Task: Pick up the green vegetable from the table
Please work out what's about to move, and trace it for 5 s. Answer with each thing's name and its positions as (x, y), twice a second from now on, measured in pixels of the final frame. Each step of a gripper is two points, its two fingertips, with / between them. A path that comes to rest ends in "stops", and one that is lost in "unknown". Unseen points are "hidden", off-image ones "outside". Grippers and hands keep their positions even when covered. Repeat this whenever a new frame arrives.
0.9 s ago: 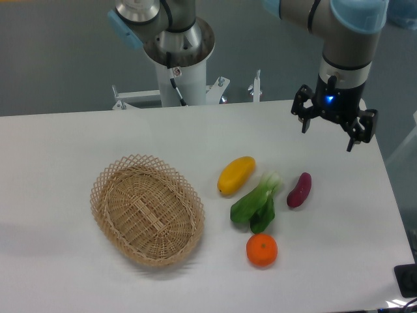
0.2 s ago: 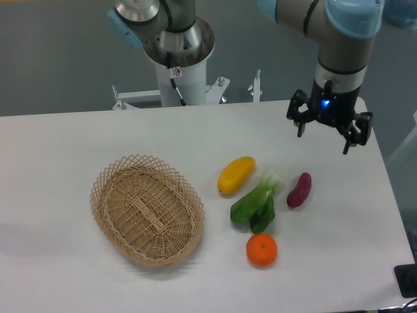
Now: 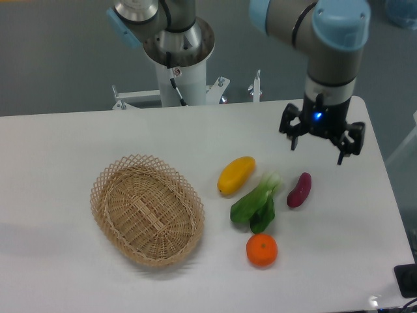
green bok choy: (257, 203) (257, 203) (257, 203) (257, 203) (257, 203) (257, 203) (258, 204) (260, 204) (263, 203) (272, 198) (274, 195)
gripper: (340, 161)/(298, 148) (313, 182)/(275, 168) (291, 203)/(258, 186) (284, 215)/(253, 198) (281, 215)/(250, 199) (276, 216)/(246, 199) (277, 218)/(248, 202) (271, 216)/(252, 205) (267, 213)/(259, 208) (269, 204)/(264, 202) (273, 196)/(268, 194)

